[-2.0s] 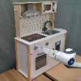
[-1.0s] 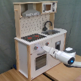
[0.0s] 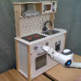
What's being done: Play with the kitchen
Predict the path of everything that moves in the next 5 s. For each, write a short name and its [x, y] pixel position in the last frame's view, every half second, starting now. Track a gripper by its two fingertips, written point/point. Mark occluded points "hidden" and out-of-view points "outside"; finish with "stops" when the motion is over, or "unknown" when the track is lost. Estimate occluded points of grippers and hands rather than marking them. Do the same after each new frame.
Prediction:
gripper: [42, 48]/[45, 53] [42, 48]/[45, 52] [40, 47]/[43, 52] [38, 46]/[40, 51] [36, 45]/[38, 51] [35, 45]/[37, 50] [36, 48]/[36, 48] stops

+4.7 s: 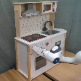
gripper: [36, 48]/[36, 48] [36, 48]/[36, 48] [36, 48]/[36, 48] [36, 48]/[36, 48] [36, 48]/[36, 48] [34, 48]/[37, 47] [34, 52]/[39, 49] [37, 53]/[43, 50] [41, 54]/[46, 51] [44, 55]/[50, 53] [46, 53]/[52, 52]

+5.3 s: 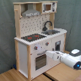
gripper: [47, 51]/[52, 51] [48, 50]/[53, 51] [50, 50]/[54, 52] [52, 49]/[55, 52] [54, 49]/[56, 53] [55, 49]/[57, 54] [55, 49]/[56, 54] [56, 48]/[56, 54] [57, 48]/[56, 54] [58, 48]/[56, 54] [57, 48]/[55, 55]

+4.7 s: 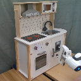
white oven door with window: [41, 62] [41, 62] [41, 62] [41, 62] [41, 62] [41, 62] [41, 62] [41, 62] [41, 62] [42, 63] [42, 63]
gripper: [58, 48]/[56, 54] [56, 48]/[54, 55] [54, 48]/[52, 54] [52, 48]/[51, 54] [49, 49]/[49, 55] [47, 49]/[47, 56] [45, 48]/[45, 55] [45, 48]/[45, 55] [45, 52]/[45, 52] [46, 52]/[46, 52] [47, 53]/[47, 53]

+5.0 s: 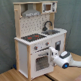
white oven door with window: [42, 63] [43, 64] [43, 64] [44, 65] [44, 65] [44, 65] [44, 65] [43, 64] stops
gripper: [47, 53]/[47, 53] [48, 54]/[48, 54] [48, 54]/[48, 54] [48, 55]/[48, 55] [49, 55]/[49, 55] [49, 54]/[49, 57] [49, 52]/[49, 59] [50, 53]/[51, 59] [51, 54]/[52, 60] [52, 54]/[54, 59] [52, 54]/[56, 59]

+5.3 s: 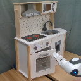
gripper: [53, 54]/[57, 59] [54, 55]/[58, 59] [55, 55]/[60, 58] [56, 55]/[61, 58] [58, 55]/[63, 57] [59, 56]/[64, 56] [60, 56]/[65, 55] [61, 56]/[66, 54] [63, 56]/[68, 53] [60, 57]/[65, 54] [57, 56]/[62, 54]

